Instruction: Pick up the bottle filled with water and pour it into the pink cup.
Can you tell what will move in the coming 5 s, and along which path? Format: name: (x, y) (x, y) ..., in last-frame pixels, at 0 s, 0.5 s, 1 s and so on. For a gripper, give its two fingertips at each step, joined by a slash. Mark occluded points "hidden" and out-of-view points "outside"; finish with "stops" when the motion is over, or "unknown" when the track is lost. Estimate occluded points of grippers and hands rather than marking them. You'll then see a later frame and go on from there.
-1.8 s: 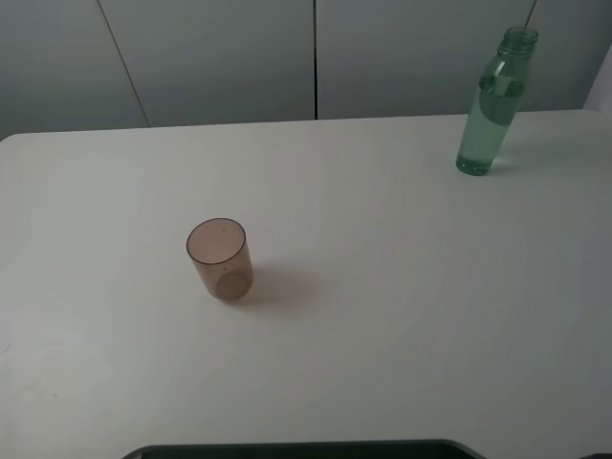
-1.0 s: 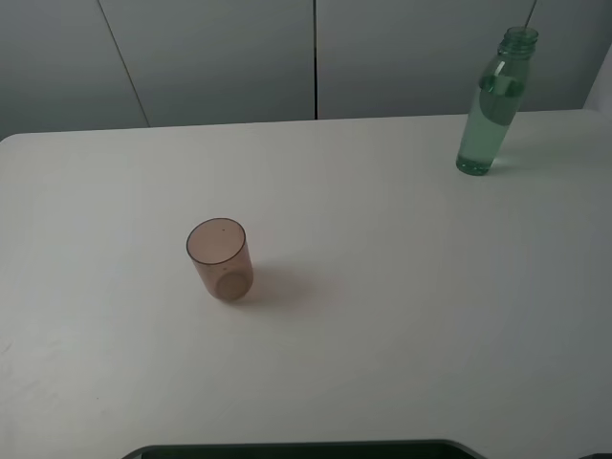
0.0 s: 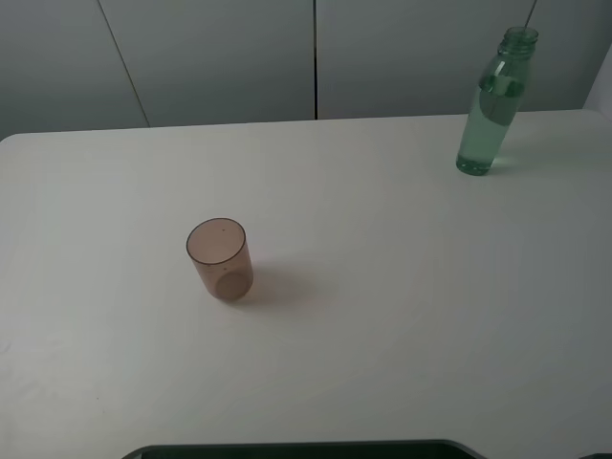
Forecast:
black robot gripper: outside outside outside (580, 24)/(610, 29) (516, 74)/(579, 75) (468, 96)/(545, 96) (460, 95)/(530, 93) (464, 92)/(527, 92) (470, 91)/(525, 93) (473, 93)/(523, 94) (476, 89)/(528, 90)

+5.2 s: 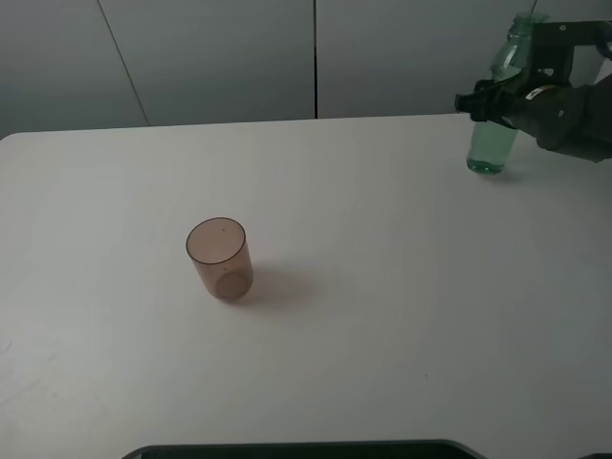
green transparent bottle: (506, 95) (495, 71) (442, 77) (369, 119) (348, 151) (352, 168) (346, 177) (321, 178) (298, 181) (286, 195) (287, 193)
black robot gripper: (479, 84)/(531, 86) (459, 64)/(524, 65) (400, 81)/(474, 73) (327, 139)/(399, 113) (314, 175)/(371, 139) (326, 198)/(363, 151) (327, 210)/(351, 155) (308, 213)/(324, 151) (288, 215)/(300, 149) (280, 226)/(284, 160) (284, 225)/(281, 159)

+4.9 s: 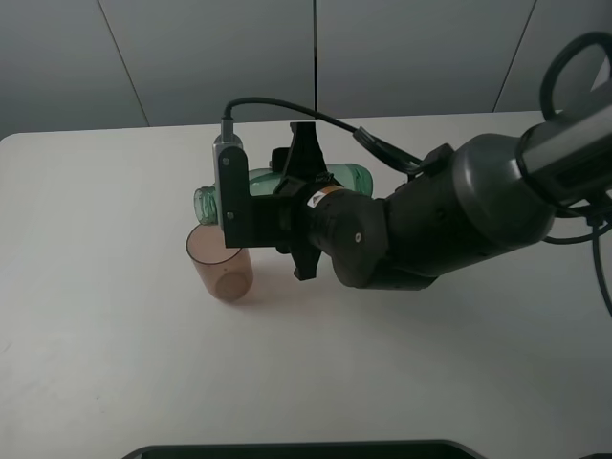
green transparent bottle: (285, 194) (298, 188) (307, 184) (311, 183) (312, 183) (312, 181) (312, 179) (305, 176) (301, 172) stops
black robot gripper: (282, 226)/(279, 160) (296, 220)/(287, 154) (307, 215)/(294, 151) (313, 213)/(295, 151) (314, 213)/(295, 151) (314, 212)/(295, 150) (314, 210)/(295, 147) (309, 207)/(287, 146) (305, 203)/(282, 143) (304, 201)/(280, 142) (303, 199)/(278, 140)

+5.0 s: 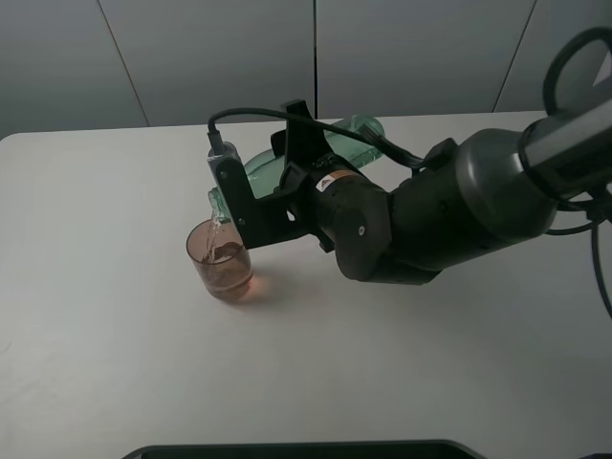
green transparent bottle: (297, 168) (297, 168) (297, 167) (353, 128) (427, 79) (500, 29) (572, 40) (528, 62) (505, 88) stops
black robot gripper: (303, 199)/(277, 140) (303, 198)/(277, 139) (300, 198)/(282, 136) (344, 149)/(352, 104) (403, 86)/(442, 65) (462, 22)/(532, 25) (538, 29)/(603, 32) (497, 58)/(553, 57) (475, 86)/(529, 82) (474, 84)/(532, 81) (481, 56)/(541, 55)

